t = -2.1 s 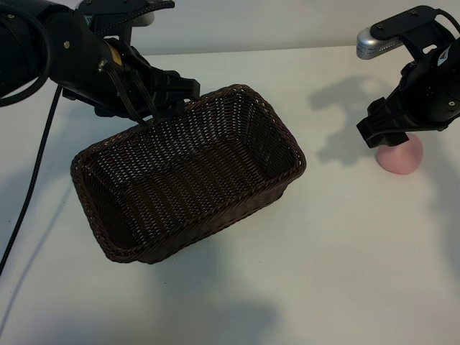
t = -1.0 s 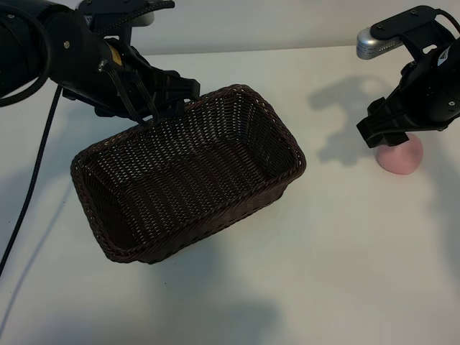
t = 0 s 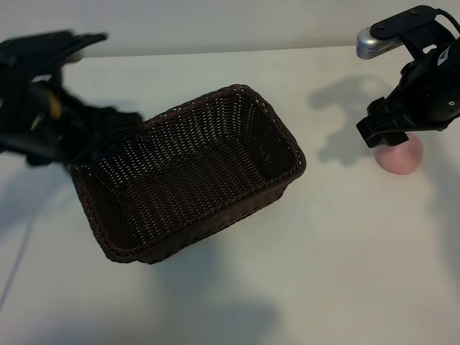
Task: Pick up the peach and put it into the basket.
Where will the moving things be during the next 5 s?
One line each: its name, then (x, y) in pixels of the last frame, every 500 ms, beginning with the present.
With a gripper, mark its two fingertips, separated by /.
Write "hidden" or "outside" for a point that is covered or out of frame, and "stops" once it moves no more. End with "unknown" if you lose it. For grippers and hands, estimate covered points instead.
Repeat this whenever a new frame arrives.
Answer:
dark brown wicker basket: (189, 175) (189, 175) (189, 175) (189, 175) (189, 175) (195, 182) (206, 195) (206, 193) (202, 186) (198, 170) (194, 153)
robot's left gripper: (80, 149)/(122, 144) (51, 203)/(91, 186) (69, 215)/(106, 198) (88, 220)/(123, 203) (97, 228)/(131, 212) (104, 227)/(134, 212) (107, 226)/(130, 214) (113, 218)/(136, 206) (94, 184)/(113, 171) (83, 163)/(101, 149) (90, 143)/(107, 128)

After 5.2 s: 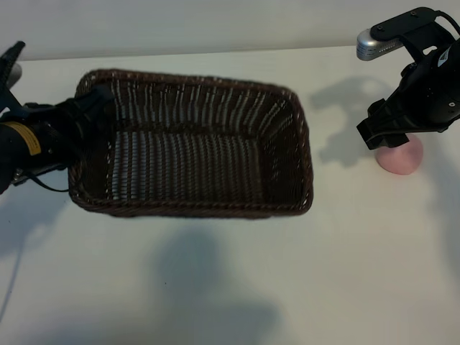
dark brown wicker basket: (193, 145) (192, 129) (199, 130) (223, 123) (239, 126) (242, 132) (243, 134) stops
robot's left gripper: (91, 131)/(107, 116) (85, 117)/(100, 101) (100, 121)/(115, 107) (137, 103)/(150, 89) (153, 122)/(164, 108) (157, 132)/(168, 117) (157, 132)/(168, 118) (155, 137)/(178, 110) (126, 118)/(152, 93) (111, 96)/(141, 75) (96, 62)/(129, 48)

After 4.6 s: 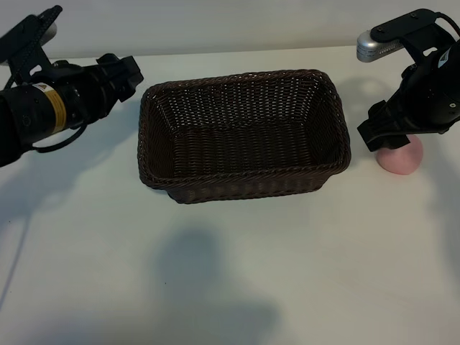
robot's left gripper: (109, 92)/(139, 74) (94, 56)/(128, 45) (93, 34)/(125, 20) outside outside outside outside outside outside outside outside

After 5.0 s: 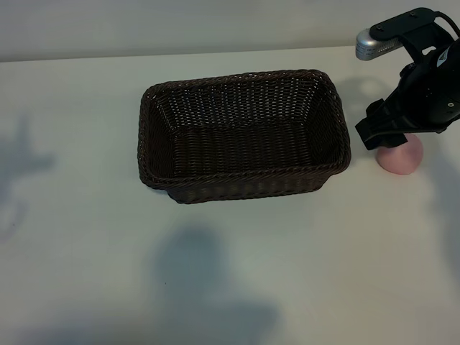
robot's right gripper: (368, 143)/(401, 130) (367, 142)/(401, 130) (367, 142)/(400, 130) (367, 142)/(400, 130) (366, 142)/(399, 130) (362, 142)/(396, 131) (356, 142)/(390, 132) (356, 142)/(390, 132) (356, 142)/(390, 132) (356, 141)/(390, 131) (371, 132)/(405, 124)

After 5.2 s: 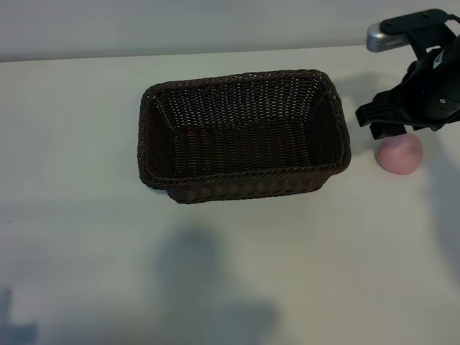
pink peach: (400, 153) (400, 153) (401, 155) (401, 155) (406, 117) (379, 95) (305, 113) (276, 122) (275, 140) (273, 149) (269, 153)
robot's right gripper: (376, 134)/(410, 127) (390, 140)/(424, 137) (383, 157)/(415, 154) (397, 157)/(399, 157) (409, 123)/(411, 123) (392, 85)/(394, 85) (300, 105)/(302, 104) (273, 121)/(275, 120) (271, 140)/(276, 139) (254, 144)/(290, 132) (288, 88)/(324, 78)

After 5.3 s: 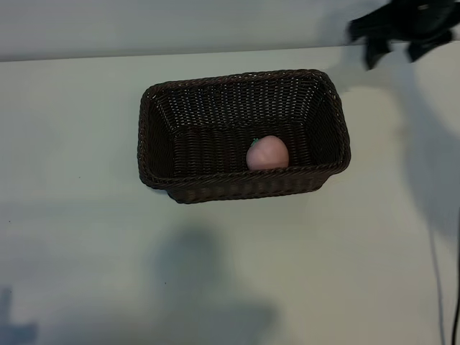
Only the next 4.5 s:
robot's right gripper: (370, 65)/(407, 60) (458, 60)/outside outside outside outside outside outside outside outside outside

